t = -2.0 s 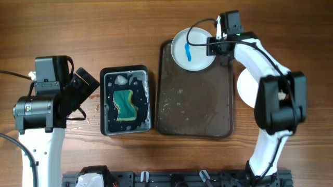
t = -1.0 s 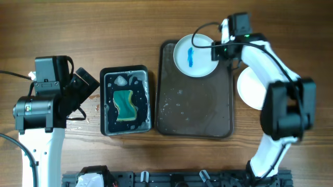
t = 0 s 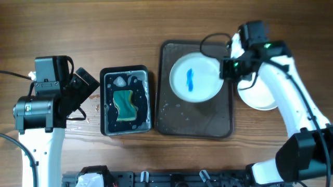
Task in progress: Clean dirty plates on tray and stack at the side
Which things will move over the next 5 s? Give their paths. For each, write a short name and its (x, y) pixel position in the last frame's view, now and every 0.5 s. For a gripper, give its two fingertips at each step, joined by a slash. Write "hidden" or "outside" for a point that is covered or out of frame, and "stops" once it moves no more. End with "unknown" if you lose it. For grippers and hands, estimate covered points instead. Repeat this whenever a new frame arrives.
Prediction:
white plate with blue smear: (196, 77) (192, 93) (191, 97) (191, 97) (191, 97) (191, 97) (191, 97) (191, 97) (191, 97) (191, 97) (190, 91)
green and yellow sponge: (125, 105) (125, 105) (125, 105) (126, 107) (126, 104) (125, 102) (124, 108) (125, 109) (123, 112) (135, 74) (170, 78)
black tub of soapy water: (125, 100) (125, 100) (125, 100) (125, 100) (126, 95) (126, 94) (124, 100) stops
robot's left gripper: (68, 102)/(90, 80) (68, 102)/(90, 80) (80, 98)/(102, 78) (123, 115)/(132, 111) (129, 107)/(129, 107) (118, 90)/(131, 85) (118, 100)/(126, 97) (119, 107)/(129, 104) (123, 111)/(123, 111) (133, 76)/(133, 75) (168, 77)/(168, 77)
robot's right gripper: (222, 77)/(222, 77) (211, 101)/(220, 103) (221, 80)/(230, 80) (218, 80)/(229, 80) (218, 81)/(229, 81) (218, 82)/(229, 82) (218, 82)/(229, 82) (218, 84)/(228, 85) (213, 86)/(223, 87) (210, 92)/(214, 92) (211, 89)/(211, 89)

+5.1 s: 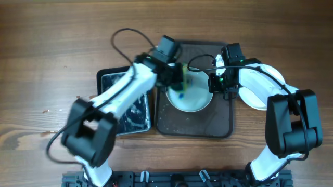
green and yellow sponge: (180, 78) (184, 84) (182, 85) (198, 81) (184, 81) (179, 86) (189, 93) (191, 99) (178, 89) (195, 87) (189, 98)
robot's left gripper: (179, 79)/(179, 79) (182, 87)/(182, 87) (176, 85)/(176, 85) (200, 84)/(200, 84) (177, 78)/(177, 78) (168, 93)/(168, 93) (198, 93)/(198, 93) (185, 104)/(185, 104) (164, 89)/(164, 89) (195, 87)/(195, 86) (193, 102)/(193, 102)
robot's right gripper: (211, 89)/(211, 89) (211, 90)/(211, 90) (211, 91)/(211, 91) (212, 91)/(212, 91) (208, 92)/(208, 92) (206, 94)/(206, 94) (209, 94)/(209, 94) (208, 94)/(208, 94) (205, 94)/(206, 94) (208, 93)/(209, 93) (208, 93)/(208, 93)

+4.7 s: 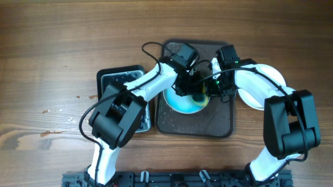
white plate with blue smear: (186, 91) (185, 93) (185, 93) (187, 88) (189, 83) (166, 80) (143, 77) (130, 76) (130, 76) (130, 77) (154, 59)
green and yellow sponge: (200, 92) (184, 100) (159, 86) (138, 93) (120, 105) stops
robot's left gripper: (202, 93)/(202, 93) (181, 102)/(182, 102) (164, 83)/(164, 83) (119, 105)/(121, 104) (98, 97)/(122, 83) (71, 107)/(93, 86) stops
robot's right gripper: (208, 93)/(209, 93) (207, 94)/(207, 94) (207, 94)/(207, 94) (206, 90)/(207, 90) (213, 80)/(213, 80) (163, 68)/(164, 68) (154, 68)/(154, 68) (150, 71)/(150, 71) (148, 69)/(148, 69) (143, 69)/(143, 69) (168, 56)/(168, 56)

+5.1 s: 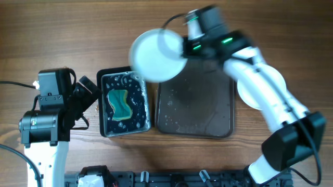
white plate with blue smear: (159, 55) (195, 66) (232, 77) (262, 86) stops
robot's left gripper: (72, 107)/(93, 86) (72, 107)/(93, 86) (72, 107)/(93, 86) (72, 107)/(93, 86) (72, 107)/(93, 86) (72, 107)/(93, 86) (72, 107)/(93, 86) (64, 114)/(85, 95) (88, 99)/(110, 95) (95, 100)/(116, 97) (95, 100)/(116, 97)
robot's right gripper: (186, 48)/(187, 48) (277, 90)/(277, 90) (280, 98)/(288, 107) (227, 112)/(251, 102) (235, 96)/(266, 82) (222, 104)/(249, 92) stops

